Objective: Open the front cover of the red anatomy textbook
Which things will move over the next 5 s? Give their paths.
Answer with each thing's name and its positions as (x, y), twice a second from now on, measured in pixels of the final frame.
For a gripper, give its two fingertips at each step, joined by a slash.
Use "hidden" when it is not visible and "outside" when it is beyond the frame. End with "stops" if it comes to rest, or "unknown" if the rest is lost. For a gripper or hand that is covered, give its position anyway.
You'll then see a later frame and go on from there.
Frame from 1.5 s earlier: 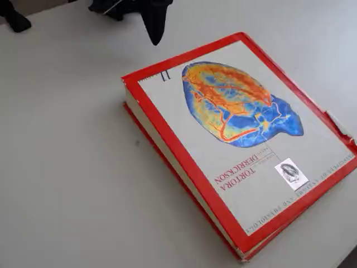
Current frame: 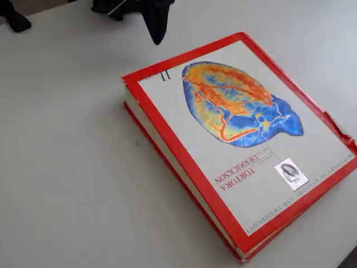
red textbook front cover: (239, 133) (239, 133) (239, 133) (239, 133) (239, 132) (240, 131) (252, 111) (294, 71) (313, 53) (315, 51) (316, 55)
black robot gripper: (156, 44)/(158, 44) (153, 55)/(161, 54) (150, 65)/(161, 63) (144, 70)/(156, 72) (142, 72)/(155, 75) (143, 70)/(156, 73) (156, 42)/(177, 48) outside outside outside outside

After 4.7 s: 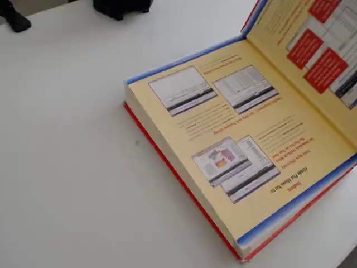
red textbook front cover: (316, 50) (316, 58) (317, 66) (317, 69) stops

